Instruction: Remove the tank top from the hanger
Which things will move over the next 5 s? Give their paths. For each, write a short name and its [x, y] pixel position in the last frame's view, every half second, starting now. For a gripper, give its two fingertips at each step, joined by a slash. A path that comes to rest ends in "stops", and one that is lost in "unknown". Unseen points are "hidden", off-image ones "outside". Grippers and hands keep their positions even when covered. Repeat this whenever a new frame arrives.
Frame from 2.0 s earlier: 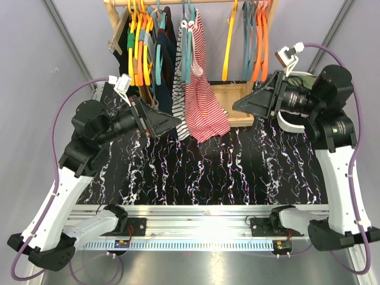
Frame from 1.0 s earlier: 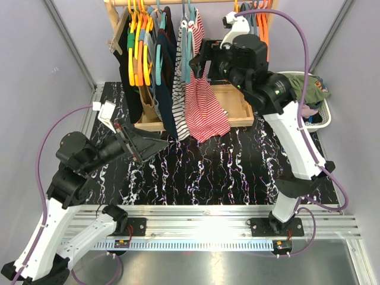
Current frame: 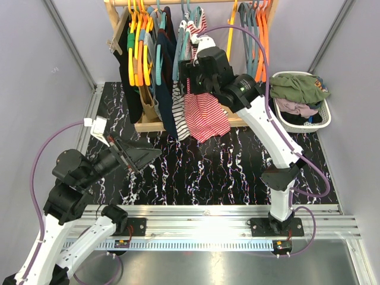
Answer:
teal plastic hanger: [189, 38] [191, 39] [192, 40] [194, 39] [196, 38] [197, 38] [194, 40] [195, 40] [195, 40] [195, 40] [197, 38]
blue-grey plastic hanger: [179, 39] [183, 39] [186, 39] [187, 37] [184, 36] [180, 39] [178, 40] [178, 40] [178, 40] [178, 40] [182, 39]
yellow plastic hanger: [230, 39] [232, 39] [232, 39] [232, 38] [234, 36] stops
robot's left gripper: [152, 144]/[160, 149] [151, 144]/[159, 149] [147, 146]/[154, 153] [146, 149]/[153, 155] [145, 151]/[152, 157] [146, 151]/[152, 157] [145, 151]/[152, 157] [148, 149]/[155, 153] stops
robot's right gripper: [179, 85]/[197, 81] [180, 79]/[203, 76] [185, 86]/[206, 83] [200, 80]/[222, 79] [203, 81]/[224, 80] [207, 67]/[226, 65] [198, 66]/[214, 63] [216, 73]/[238, 73] [193, 74]/[213, 69] [194, 68]/[212, 66] [199, 67]/[202, 67]

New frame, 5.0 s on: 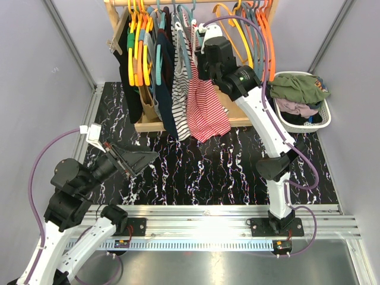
red and white striped tank top: [205, 95] [208, 87] [210, 82] [217, 85] [235, 118] [250, 150] [237, 174] [223, 199] [222, 199] [220, 192] [221, 180]
teal plastic hanger: [197, 38] [204, 34] [218, 33] [230, 34] [244, 53] [262, 97] [226, 136] [189, 176] [184, 174] [182, 154] [188, 135]
black and white striped tank top: [185, 90] [187, 90] [188, 90] [190, 92] [193, 95] stops
robot's left gripper: [149, 147]/[157, 151] [150, 146]/[158, 150] [153, 143]/[162, 147] [156, 139]/[166, 142] [159, 129]/[170, 133] [164, 100]/[176, 110] [173, 135]/[175, 151] [181, 171]/[175, 186] [179, 181]/[179, 181] [178, 154]/[178, 154] [186, 131]/[186, 131]
robot's right gripper: [199, 68]/[202, 67] [213, 56]/[217, 55] [228, 60]/[231, 60] [244, 65]/[247, 65] [260, 88]/[263, 88] [298, 135]/[300, 133] [248, 182]/[249, 180] [230, 171]/[230, 170] [225, 161]/[226, 159] [226, 130]/[244, 130] [208, 163]/[224, 155]

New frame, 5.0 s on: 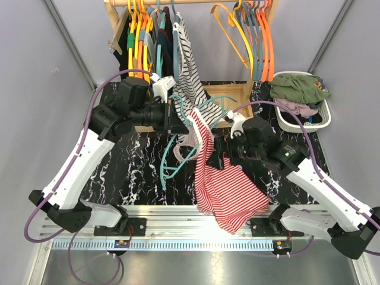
red and white striped tank top: [221, 179] [226, 176] [239, 171] [242, 176] [240, 182] [240, 184] [266, 148] [301, 77] [306, 108] [299, 105] [302, 107]
teal plastic hanger: [189, 134] [186, 140] [175, 157] [153, 148] [158, 147] [157, 146] [159, 149] [163, 146] [168, 147] [172, 146] [183, 151]
robot's left gripper: [187, 131]/[187, 131] [185, 132]/[185, 132] [174, 157]/[174, 157] [147, 148]/[147, 148] [153, 148]/[153, 148] [152, 149]/[152, 149] [154, 152]/[154, 152] [157, 149]/[157, 149] [163, 150]/[163, 150] [167, 149]/[167, 149] [180, 150]/[180, 150]
robot's right gripper: [207, 162]/[224, 155] [213, 145]/[213, 145] [256, 126]/[256, 126] [244, 160]/[244, 160] [232, 178]/[239, 180] [222, 175]/[241, 179] [268, 140]/[269, 140] [312, 67]/[313, 68] [300, 113]/[302, 114] [305, 82]/[321, 97] [310, 79]/[323, 100]

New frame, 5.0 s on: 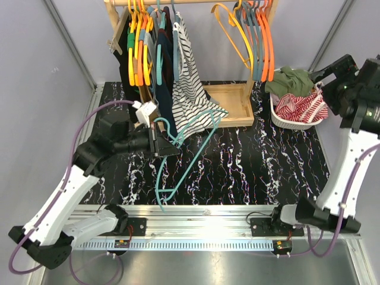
teal plastic hanger: [183, 150] [183, 172] [179, 189] [177, 196] [179, 192] [195, 163] [228, 108] [229, 43] [226, 32] [239, 31] [241, 33]
yellow plastic hanger: [235, 33] [235, 33] [235, 33] [235, 33] [235, 33] [235, 33] [235, 33] [235, 33] [235, 31] [246, 31] [248, 32]
robot's left gripper: [178, 151]/[178, 151] [179, 167]/[179, 167] [169, 193]/[169, 193] [168, 197]/[168, 197] [170, 195]/[170, 195] [155, 169]/[169, 174] [118, 160]/[139, 161] [121, 163]/[141, 162] [123, 166]/[142, 165] stops
robot's right gripper: [312, 76]/[326, 96] [268, 113]/[277, 128] [233, 153]/[236, 153] [225, 170]/[227, 164] [222, 181]/[221, 180] [227, 167]/[228, 166] [255, 132]/[258, 131] [243, 69]/[247, 68] [235, 55]/[238, 54] [244, 56]/[247, 57] [228, 72]/[252, 74]

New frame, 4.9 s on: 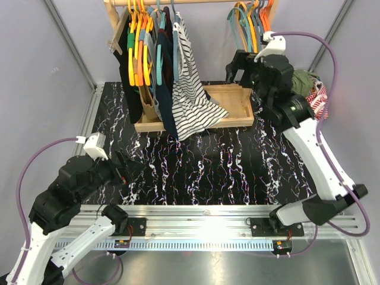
black and white striped tank top: [193, 95] [193, 95] [193, 95] [193, 94] [194, 92] [199, 86] [216, 93] [222, 134] [218, 162] [218, 161] [213, 152]
blue-grey plastic hanger: [176, 40] [176, 40] [176, 40] [179, 39] [187, 36] [202, 34] [229, 56] [234, 104] [226, 130] [227, 130] [229, 128]
robot's left gripper: [125, 166]/[143, 165] [124, 165]/[142, 164] [123, 166]/[141, 165] [118, 170]/[136, 169] [118, 169]/[136, 169] [117, 167]/[136, 166] [132, 145]/[149, 149] [177, 109]/[192, 119] [194, 118]/[211, 129] [198, 125]/[200, 126] [171, 112]/[171, 112]
robot's right gripper: [228, 67]/[252, 69] [195, 126]/[211, 119] [164, 78]/[187, 73] [175, 63]/[181, 63] [191, 57]/[194, 56] [215, 48]/[218, 47] [239, 88]/[242, 88] [261, 138]/[263, 137] [246, 152]/[248, 151] [247, 152]/[249, 151] [253, 152]/[255, 151]

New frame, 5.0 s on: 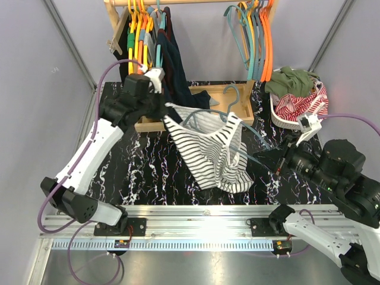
black and white striped tank top: [213, 151] [215, 158] [217, 167] [212, 178] [202, 196] [195, 192] [196, 178] [212, 167] [233, 167] [244, 172] [241, 170]
blue-grey plastic hanger: [229, 128] [224, 137] [210, 150] [192, 178] [186, 183] [181, 164] [188, 138] [185, 153] [168, 158] [152, 150] [148, 146]
robot's left gripper: [167, 112]/[167, 112] [185, 155]/[185, 155] [179, 154]/[193, 163] [156, 174]/[168, 188] [162, 210]/[162, 210] [160, 173]/[160, 173] [176, 154]/[176, 154] [180, 154]/[180, 154] [160, 186]/[160, 186] [139, 169]/[139, 169] [141, 169]/[141, 169]
robot's right gripper: [254, 152]/[256, 152] [262, 153]/[264, 153] [251, 153]/[254, 152] [229, 183]/[230, 182] [226, 187]/[226, 183] [240, 139]/[260, 139] [206, 162]/[223, 155] [214, 150]/[214, 150] [269, 135]/[269, 135] [249, 153]/[249, 153] [243, 176]/[261, 185]

